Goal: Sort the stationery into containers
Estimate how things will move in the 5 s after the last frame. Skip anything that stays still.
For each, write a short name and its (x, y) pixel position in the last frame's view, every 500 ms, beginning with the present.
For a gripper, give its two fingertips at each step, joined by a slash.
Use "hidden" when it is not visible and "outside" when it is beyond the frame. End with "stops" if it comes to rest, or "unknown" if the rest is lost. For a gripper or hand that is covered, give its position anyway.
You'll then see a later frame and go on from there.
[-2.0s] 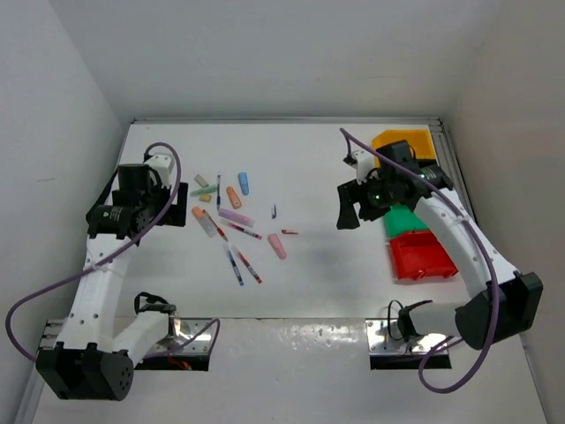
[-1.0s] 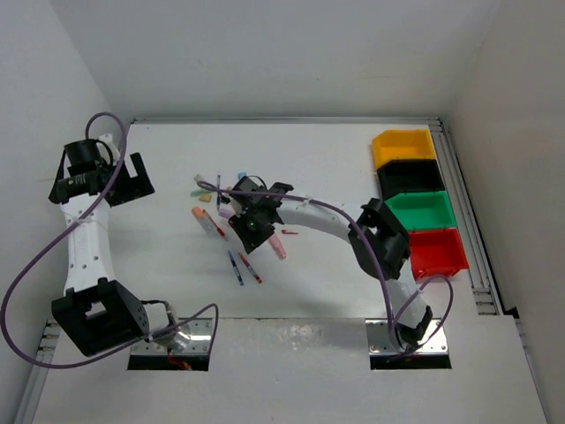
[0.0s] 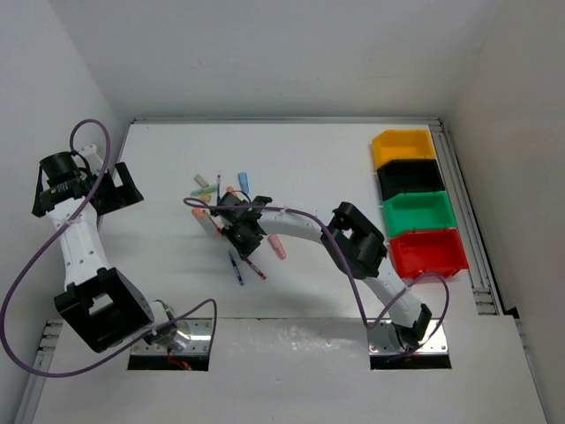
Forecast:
capped red pen: (249, 262) (305, 227) (384, 214) (430, 225) (427, 243) (424, 247) (424, 247) hidden hidden (424, 247) (424, 247)
capped blue pen: (233, 264) (233, 264) (233, 264) (233, 264) (233, 264) (233, 264) (233, 264) (233, 264) (233, 264) (233, 264) (262, 270)
robot's left gripper: (111, 208)/(141, 197) (110, 205)/(140, 195) (127, 189)/(154, 186) (131, 187)/(157, 185) (131, 188)/(157, 185) (131, 188)/(157, 185) (126, 189)/(153, 183) (104, 194)/(131, 180) (91, 200)/(119, 186) (83, 207)/(111, 193) (86, 204)/(114, 191)
robot's right gripper: (244, 257)/(246, 255) (258, 242)/(258, 242) (384, 207)/(385, 206) (430, 211)/(430, 211) (420, 240)/(420, 239) (420, 256)/(423, 246) (351, 232)/(356, 216) (251, 251)/(264, 238) (226, 259)/(238, 250) (229, 263)/(235, 258) (255, 265)/(255, 265)

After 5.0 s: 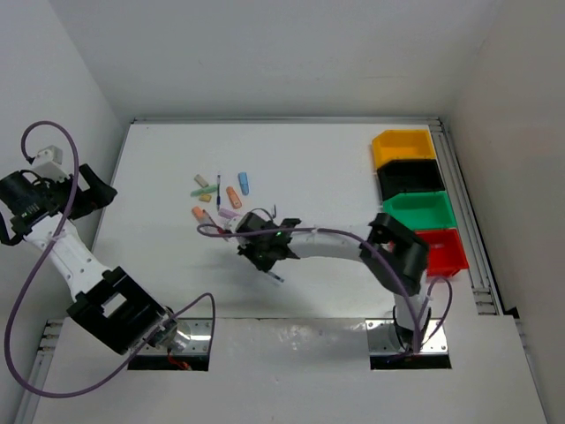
capped blue pen: (264, 270) (360, 246) (413, 242) (426, 251) (426, 260) (421, 264) (418, 263) (418, 263) (418, 263) hidden (418, 263)
red pen with pink end: hidden (243, 230) (243, 230) (243, 230) (243, 230) (243, 230) (243, 230) (243, 231) (244, 231) (277, 215) (394, 218)
robot's left gripper: (86, 202)/(114, 191) (114, 183)/(142, 185) (150, 185)/(176, 192) (152, 185)/(180, 191) (150, 181)/(178, 187) (141, 182)/(170, 182) (132, 186)/(161, 186) (130, 189)/(158, 189) (130, 192)/(157, 191) (129, 186)/(158, 188) (152, 187)/(178, 196)
robot's right gripper: (260, 264)/(260, 264) (349, 219)/(349, 218) (415, 239)/(415, 239) (423, 248)/(424, 247) (393, 228)/(397, 215) (269, 225)/(273, 216) (236, 232)/(240, 224) (238, 232)/(242, 226) (240, 229)/(240, 228) (259, 198)/(259, 197) (400, 223)/(400, 223)

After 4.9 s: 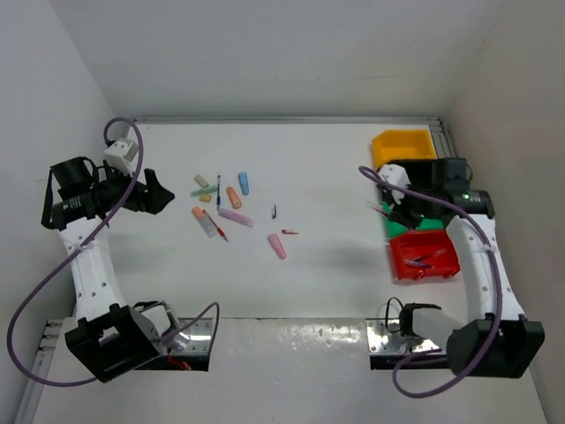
red pen with pink end: (389, 215) (430, 241) (426, 249) (422, 247) stops
red pen cap: (290, 231) (290, 231) (290, 231) (290, 231) (290, 231) (290, 231) (290, 231) (290, 231) (290, 231) hidden (282, 186)
robot's left gripper: (148, 187)/(174, 195) (167, 186)/(192, 198) (178, 184)/(203, 197) (207, 185)/(229, 202) (264, 195)/(272, 210) (283, 215)/(287, 233) (285, 221)/(288, 237) (287, 227)/(288, 234) (289, 230)/(290, 233) (283, 214)/(284, 218) (275, 187)/(278, 191)
robot's right gripper: (388, 215)/(389, 215) (427, 242)/(427, 241) (429, 253)/(429, 253) (428, 254)/(430, 245) (404, 223)/(410, 216) (391, 225)/(397, 221) (391, 227)/(398, 223) (388, 228)/(395, 224) (385, 229)/(391, 226) (365, 221)/(372, 219) (325, 189)/(330, 184)

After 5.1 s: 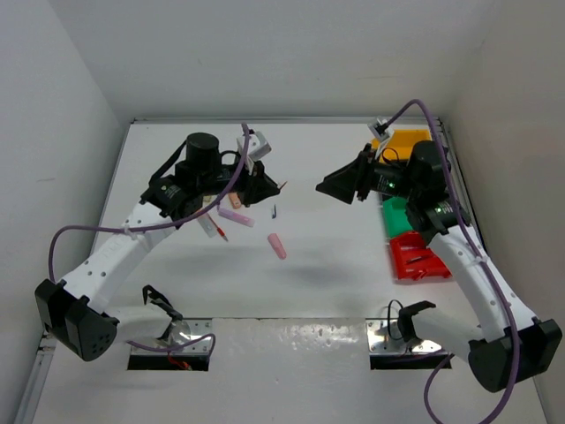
red pen cap: (282, 186) (288, 183) (289, 182) (290, 182) (291, 181) (292, 183) (289, 190) (282, 192) (280, 194) (279, 194) (256, 187)
robot's left gripper: (277, 186)/(279, 189) (284, 183)/(286, 186) (285, 183)/(287, 185) (286, 183)/(288, 186) (288, 180)/(290, 182) (290, 178)/(293, 183) (269, 168)/(276, 181) (286, 195)/(285, 209) (288, 201)/(288, 207) (288, 202)/(288, 204) (272, 198)/(272, 200)
robot's right gripper: (318, 185)/(324, 178) (304, 175)/(311, 173) (293, 168)/(299, 167) (291, 169)/(297, 169) (289, 172)/(292, 172) (291, 172)/(292, 172) (289, 181)/(289, 181) (280, 180)/(280, 180) (279, 183)/(279, 183) (279, 184)/(279, 184) (281, 178)/(285, 172)

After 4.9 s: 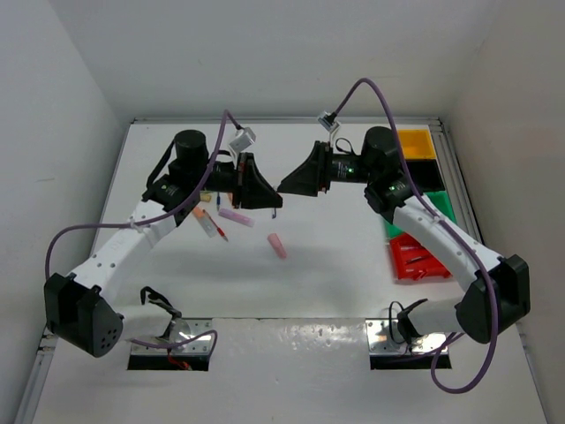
red pen cap: (276, 193) (207, 175) (163, 175) (138, 177) (136, 184) (136, 187) (136, 187) stops
uncapped red pen: (215, 225) (215, 225) (215, 225) (215, 225) (215, 225) (216, 226) (233, 239) (262, 257) (267, 251) stops
robot's left gripper: (282, 200)/(282, 202) (201, 175)/(202, 176) (156, 177)/(158, 177) (146, 186)/(148, 185) (144, 193)/(146, 192) (145, 196)/(147, 195) (145, 195)/(147, 195) (144, 193)/(146, 193) stops
robot's right gripper: (278, 187)/(280, 182) (271, 186)/(277, 179) (224, 211)/(227, 208) (214, 216)/(218, 212) (213, 225)/(216, 222) (214, 225)/(217, 221) (235, 238)/(235, 238) (255, 263)/(258, 256) (255, 261)/(258, 254) (251, 248)/(254, 241) (263, 236)/(266, 229)

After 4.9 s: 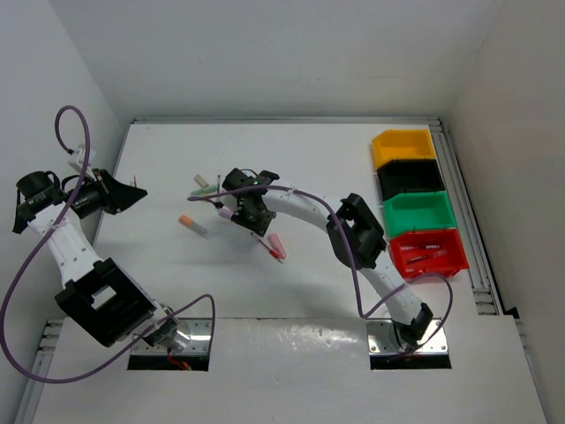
red pen cap: (134, 183) (133, 182) (133, 182) (133, 184) (136, 186) (137, 188) (159, 183) (211, 186) (256, 181) (266, 168) (265, 168)
uncapped red pen: (267, 248) (264, 250) (264, 250) (264, 250) (264, 250) (266, 252) (259, 204) (287, 155) (305, 117) (288, 105) (277, 119)
robot's left gripper: (143, 190)/(145, 191) (143, 190)/(145, 190) (143, 190)/(145, 190) (143, 191)/(145, 191) (145, 194)/(147, 194) (146, 196)/(148, 196) (146, 186)/(149, 187) (212, 198)/(213, 201) (268, 188)/(269, 191) (276, 175)/(277, 178) (274, 176)/(274, 179)
robot's right gripper: (262, 235)/(265, 228) (261, 238)/(265, 231) (255, 243)/(260, 235) (258, 249)/(261, 242) (262, 250)/(264, 246) (264, 250)/(264, 250) (250, 237)/(250, 236) (293, 134)/(293, 134) (316, 112)/(316, 111) (277, 106)/(278, 106) (268, 116)/(269, 116)

